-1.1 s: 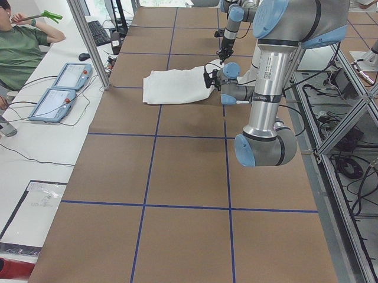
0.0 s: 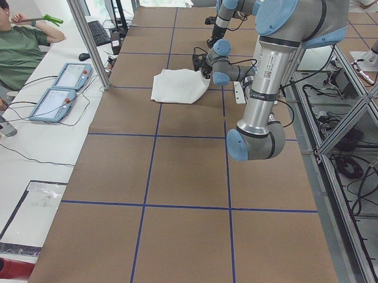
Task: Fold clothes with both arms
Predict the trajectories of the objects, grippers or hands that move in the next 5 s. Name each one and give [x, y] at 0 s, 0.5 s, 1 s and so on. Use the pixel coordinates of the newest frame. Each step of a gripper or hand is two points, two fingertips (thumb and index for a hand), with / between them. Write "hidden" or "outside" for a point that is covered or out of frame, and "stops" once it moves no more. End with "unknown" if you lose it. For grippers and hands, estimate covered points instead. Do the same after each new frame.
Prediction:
white cloth: [181, 85] [178, 85] [175, 86] [173, 86] stops
robot's left gripper: [202, 74]/[202, 74] [184, 77]/[184, 77] [171, 83]/[171, 83] [163, 91]/[163, 91] [158, 94]/[159, 91] [156, 97]/[157, 86] [155, 103]/[157, 92] [147, 109]/[153, 98] [143, 112]/[149, 101] stops
robot's right gripper: [211, 54]/[212, 54] [192, 57]/[192, 57] [176, 63]/[176, 62] [167, 68]/[167, 68] [164, 73]/[165, 73] [161, 74]/[167, 70] [161, 75]/[168, 70] [163, 85]/[168, 77] [161, 91]/[165, 81] [155, 88]/[159, 78] [144, 77]/[149, 68]

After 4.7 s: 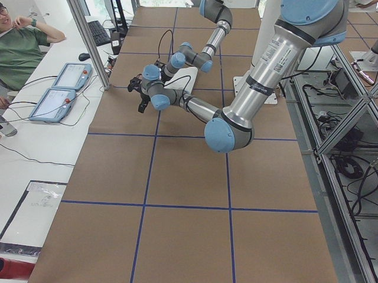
hand on the right: [16, 26]/[12, 25] [16, 25]/[12, 24] [15, 23]/[12, 22] [16, 19]/[13, 17] [18, 13]/[14, 9] [16, 20]/[11, 17] [13, 30]/[8, 28] [9, 27]/[4, 23] [5, 24]/[0, 17] [18, 19]/[14, 15] [29, 29]/[26, 28]
hand on the left: [9, 103]/[6, 108] outside outside outside [12, 54]/[18, 58] [15, 53]/[22, 58] [18, 51]/[26, 57] [23, 52]/[30, 57] [28, 53]/[34, 57] [31, 57]/[36, 59] [31, 56]/[37, 60]
robot's left gripper: [143, 111]/[150, 100] [144, 111]/[151, 100] [144, 111]/[151, 100] [141, 119]/[151, 108] [141, 153]/[153, 140] [153, 191]/[166, 174] [173, 209]/[182, 189] [177, 209]/[185, 188] [179, 209]/[184, 187] [180, 206]/[185, 185] [180, 203]/[186, 183]
robot's right gripper: [151, 84]/[155, 74] [142, 76]/[147, 66] [145, 70]/[148, 60] [154, 42]/[154, 34] [171, 19]/[168, 12] [186, 4]/outside [196, 2]/outside stops

